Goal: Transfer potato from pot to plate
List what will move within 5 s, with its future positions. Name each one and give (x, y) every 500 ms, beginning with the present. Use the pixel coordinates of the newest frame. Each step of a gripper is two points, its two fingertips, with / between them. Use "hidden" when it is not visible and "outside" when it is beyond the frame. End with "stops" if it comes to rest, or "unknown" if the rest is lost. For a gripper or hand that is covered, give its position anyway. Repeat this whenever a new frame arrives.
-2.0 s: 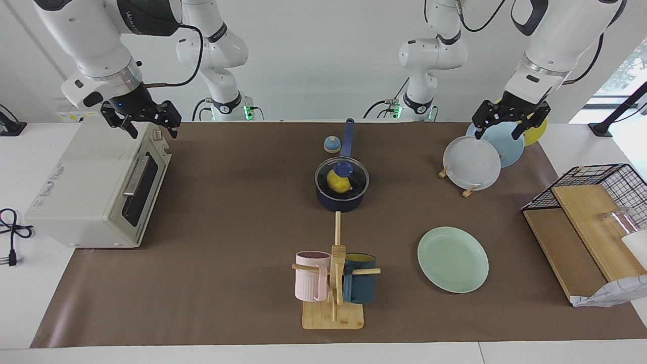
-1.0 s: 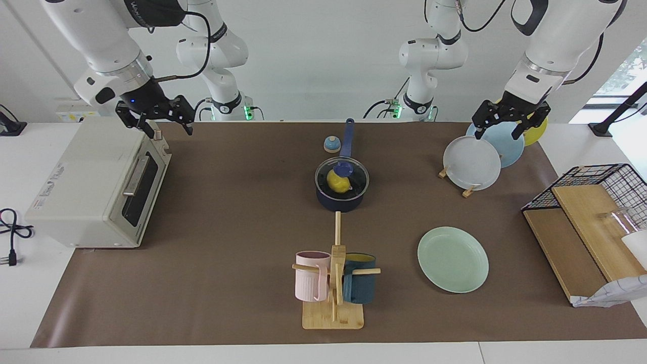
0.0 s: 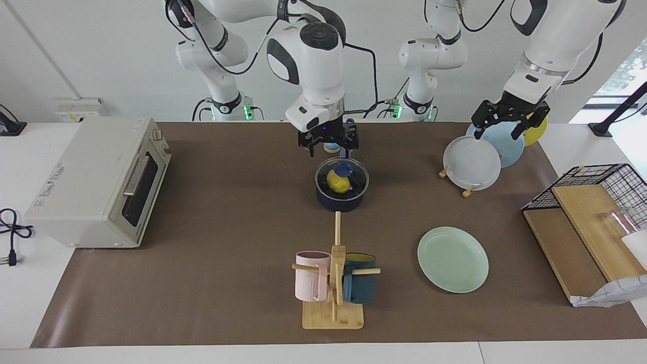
glass lid with blue knob: (342, 177) (342, 177) (342, 177) (342, 177) (342, 177) (342, 177) (342, 177) (333, 180) (304, 193) (249, 208) (203, 226)
robot's left gripper: (479, 136)/(514, 136) (481, 138)/(516, 138) (482, 139)/(517, 139) (482, 139)/(517, 139) (482, 139)/(516, 139) (480, 140)/(514, 140) (479, 140)/(514, 139) (479, 140)/(514, 139) (472, 141)/(506, 139) (406, 148)/(436, 142) (358, 164)/(383, 155)
robot's right gripper: (312, 155)/(344, 156) (331, 161)/(360, 161) (330, 167)/(358, 167) (331, 169)/(359, 169) (331, 171)/(357, 171) (331, 173)/(354, 172) (333, 173)/(352, 173) (331, 173)/(351, 173) (299, 184)/(320, 182) (238, 203)/(261, 197) (185, 225)/(208, 217)

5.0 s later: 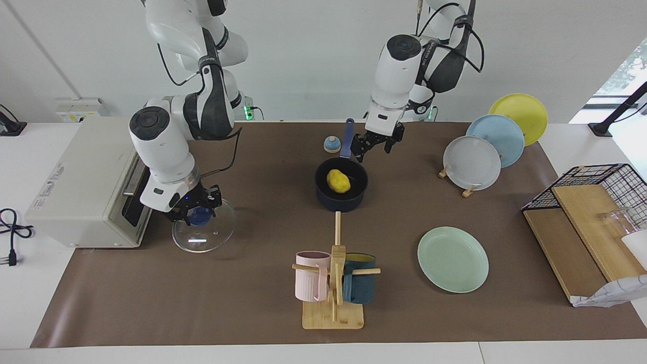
yellow potato: (339, 181) (339, 181) (339, 181) (340, 182) (341, 182) (341, 182) (342, 183) (351, 173) (404, 183) (448, 214) (454, 254)
robot's left gripper: (360, 162)/(385, 153) (342, 182)/(363, 171) (337, 185)/(358, 173) (331, 188)/(351, 175) (329, 189)/(348, 176) (330, 188)/(348, 176) (333, 188)/(346, 180) (340, 177)/(355, 169) (397, 185)/(414, 177) (442, 216)/(461, 212) (447, 255)/(466, 253)
robot's right gripper: (188, 223)/(211, 216) (181, 227)/(202, 219) (183, 227)/(204, 220) (178, 227)/(207, 216) (166, 197)/(199, 189) (148, 160)/(182, 157) (133, 150)/(169, 148) (133, 139)/(168, 139) stops

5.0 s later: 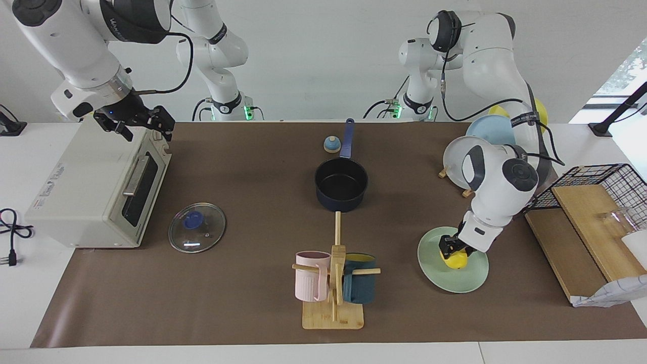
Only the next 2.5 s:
robot's left gripper: (447, 256)/(466, 254) (446, 259)/(470, 256) (450, 253)/(479, 250) (474, 201)/(507, 198) (477, 147)/(511, 144) (482, 140)/(515, 136)
robot's right gripper: (132, 138)/(168, 138) (130, 133)/(166, 133) (127, 131)/(163, 131) (122, 131)/(157, 134) stops

